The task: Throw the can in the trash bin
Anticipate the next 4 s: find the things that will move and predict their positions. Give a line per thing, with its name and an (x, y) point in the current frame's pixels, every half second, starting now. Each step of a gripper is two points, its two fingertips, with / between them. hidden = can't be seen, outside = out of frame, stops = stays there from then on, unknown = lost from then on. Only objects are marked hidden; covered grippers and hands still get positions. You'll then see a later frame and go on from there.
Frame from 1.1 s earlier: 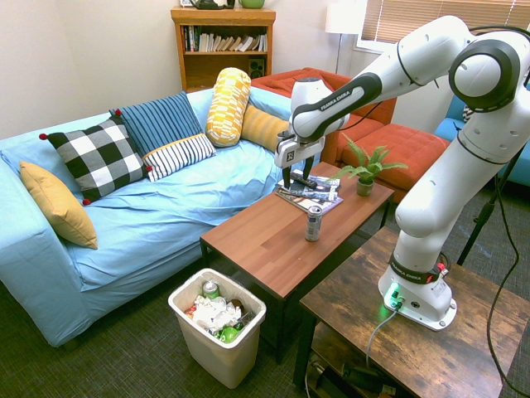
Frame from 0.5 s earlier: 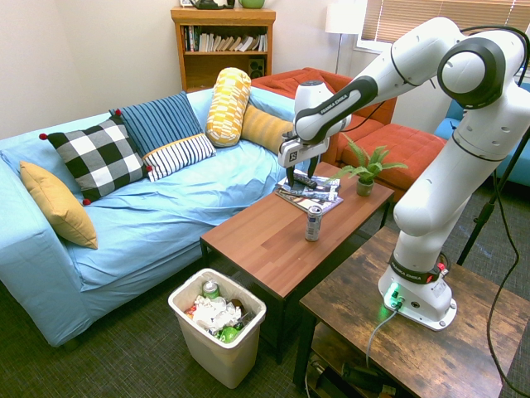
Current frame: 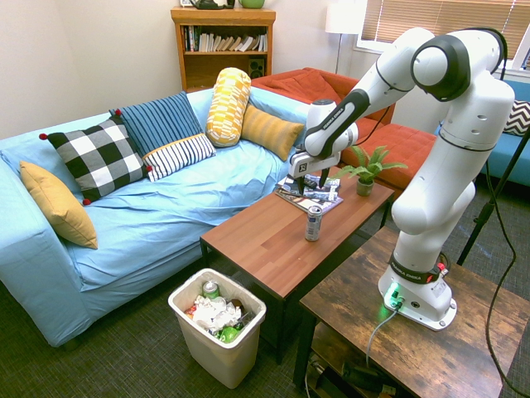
silver drink can: (313, 224) (313, 224) (313, 224) (313, 224) (313, 224) (313, 224) (306, 221) (275, 227) (222, 259)
robot gripper: (301, 195)/(320, 187) (301, 201)/(320, 194) (302, 207)/(321, 201) (302, 214)/(321, 208) (302, 218)/(322, 211) (304, 220)/(323, 214) (300, 221)/(314, 215) (270, 229)/(283, 221) (216, 262)/(229, 252)

